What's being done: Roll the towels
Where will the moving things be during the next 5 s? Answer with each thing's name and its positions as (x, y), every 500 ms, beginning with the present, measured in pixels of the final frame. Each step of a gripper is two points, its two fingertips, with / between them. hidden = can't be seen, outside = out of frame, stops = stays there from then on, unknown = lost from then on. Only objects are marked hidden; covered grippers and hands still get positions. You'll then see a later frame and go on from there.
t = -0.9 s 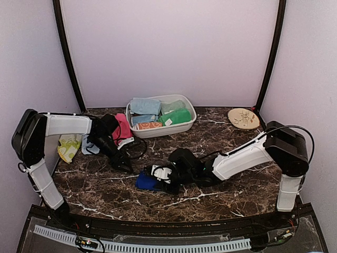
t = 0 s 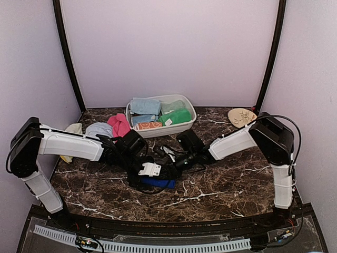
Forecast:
dark blue towel: (157, 181) (159, 180) (145, 145) (139, 121) (145, 119) (145, 110) (142, 100) (143, 99) (144, 101) (145, 111) (144, 113)
robot's left gripper: (155, 170)/(150, 188) (154, 177)/(154, 179) (141, 146)/(141, 150) (126, 87)/(127, 90) (142, 114)/(143, 117) (142, 117)/(142, 120) (136, 93)/(137, 96) (136, 83)/(137, 86) (139, 98)/(139, 101) (139, 112)/(139, 115) (138, 112)/(139, 119)
robot's right gripper: (157, 179)/(158, 178) (158, 177)/(159, 176) (179, 138)/(192, 129) (188, 136)/(203, 125) (190, 143)/(205, 134) (191, 144)/(207, 135) (191, 146)/(206, 137) (189, 151)/(204, 142) (189, 151)/(204, 143) (189, 152)/(203, 145) (189, 154)/(203, 147)

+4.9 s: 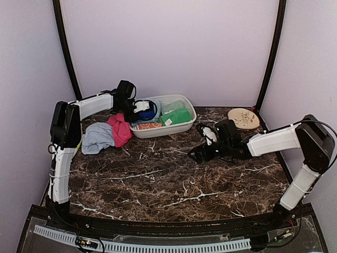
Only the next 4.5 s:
robot's left gripper: (138, 112)/(139, 119) (139, 113)/(140, 119) (139, 110)/(140, 123) (138, 99)/(141, 115) (146, 103)/(150, 115) (143, 92)/(149, 108) (85, 91)/(100, 102) (88, 137)/(103, 142) (80, 138)/(96, 141) (79, 135)/(96, 137)
robot's right gripper: (189, 154)/(203, 147) (189, 154)/(203, 147) (189, 155)/(203, 148) (190, 153)/(204, 146) (190, 151)/(205, 145) (195, 139)/(211, 134) (230, 127)/(249, 125) (261, 138)/(280, 142) (258, 134)/(276, 137) (256, 132)/(273, 134)

